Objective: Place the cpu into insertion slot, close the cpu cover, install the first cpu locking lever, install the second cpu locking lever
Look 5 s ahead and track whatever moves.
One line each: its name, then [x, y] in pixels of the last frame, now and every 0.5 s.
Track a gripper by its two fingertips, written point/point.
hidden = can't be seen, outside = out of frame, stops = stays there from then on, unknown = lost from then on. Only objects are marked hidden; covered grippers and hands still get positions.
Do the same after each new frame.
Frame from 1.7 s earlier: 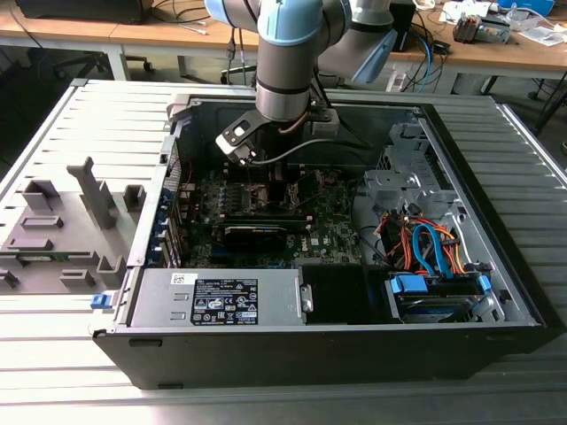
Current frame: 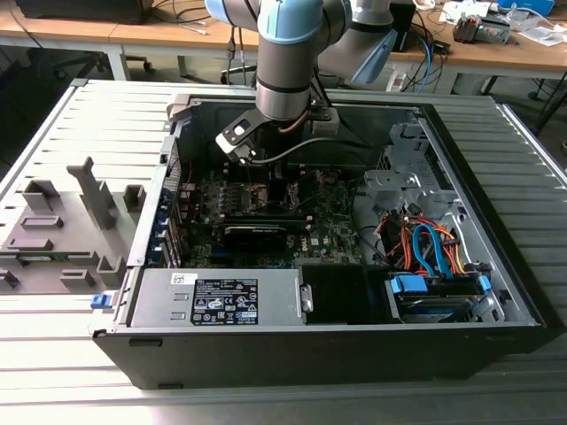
gripper: [273, 209]/[272, 187] [273, 207]/[272, 186] [274, 205]/[272, 183] [274, 192]/[273, 173] [274, 189]/[273, 177] [274, 187]/[274, 184] [274, 179]/[274, 179] stops

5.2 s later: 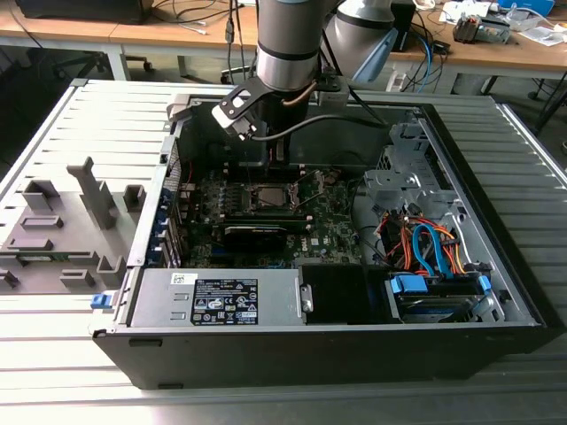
gripper: [274, 175]/[274, 175] [275, 175]/[275, 175] [277, 175]/[277, 175] [280, 175]/[280, 175] [282, 175]/[282, 175] [283, 175]/[283, 174] [285, 172]/[285, 171] [286, 167]/[286, 167] [288, 165]/[288, 164] stops

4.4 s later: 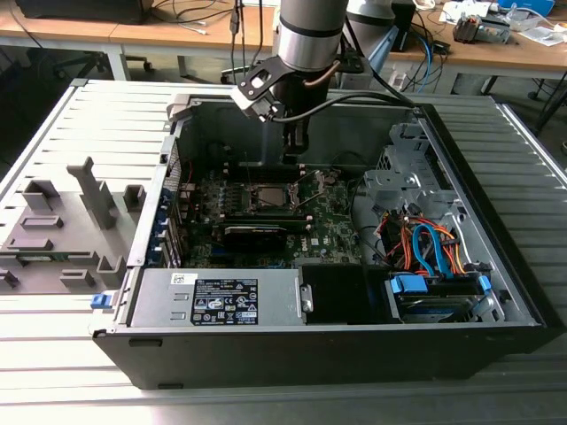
gripper: [289, 163]/[289, 163] [290, 163]/[290, 163] [290, 163]/[290, 163] [291, 163]/[291, 163] [292, 163]/[292, 163] [293, 163]/[293, 163] [294, 163]/[294, 163] [302, 163]/[302, 163] stops

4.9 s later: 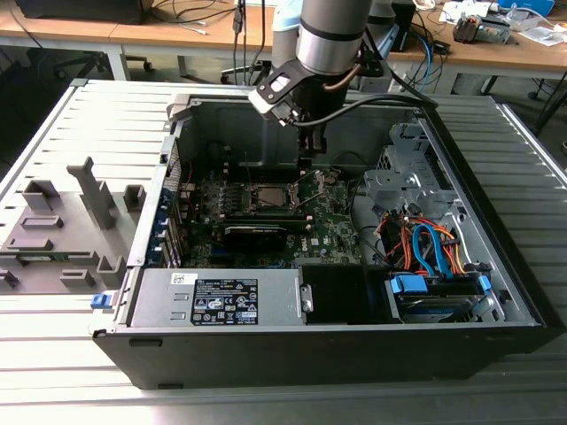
gripper: [303, 166]/[303, 166] [305, 167]/[305, 166] [307, 167]/[307, 166] [309, 167]/[309, 167] [310, 167]/[310, 167] [312, 167]/[312, 167] [313, 167]/[313, 167] [315, 168]/[315, 167] [317, 168]/[317, 168] stops

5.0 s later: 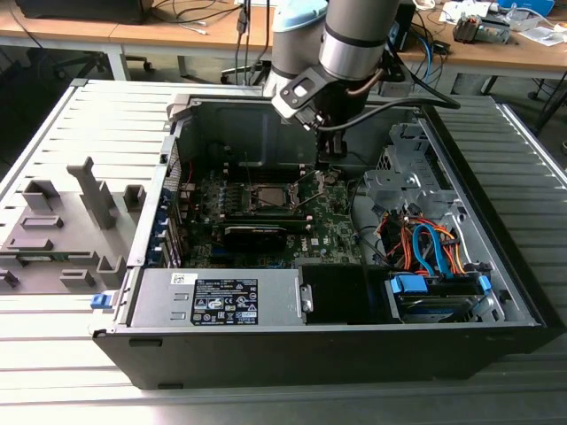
gripper: [320, 169]/[320, 169] [321, 170]/[321, 170] [323, 171]/[323, 171] [324, 171]/[324, 171] [326, 172]/[326, 172] [327, 172]/[327, 172] [328, 173]/[328, 173] [329, 173]/[329, 173] stops

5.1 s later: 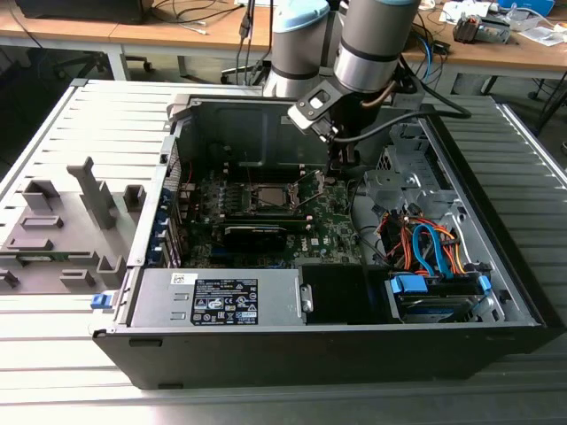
gripper: [331, 176]/[331, 176] [333, 178]/[332, 177] [335, 179]/[335, 179] [334, 182]/[334, 182] [333, 183]/[333, 183] [330, 183]/[330, 183] [327, 183]/[327, 183] [326, 183]/[326, 183] [326, 183]/[326, 183] [323, 183]/[323, 183] [319, 183]/[319, 183]

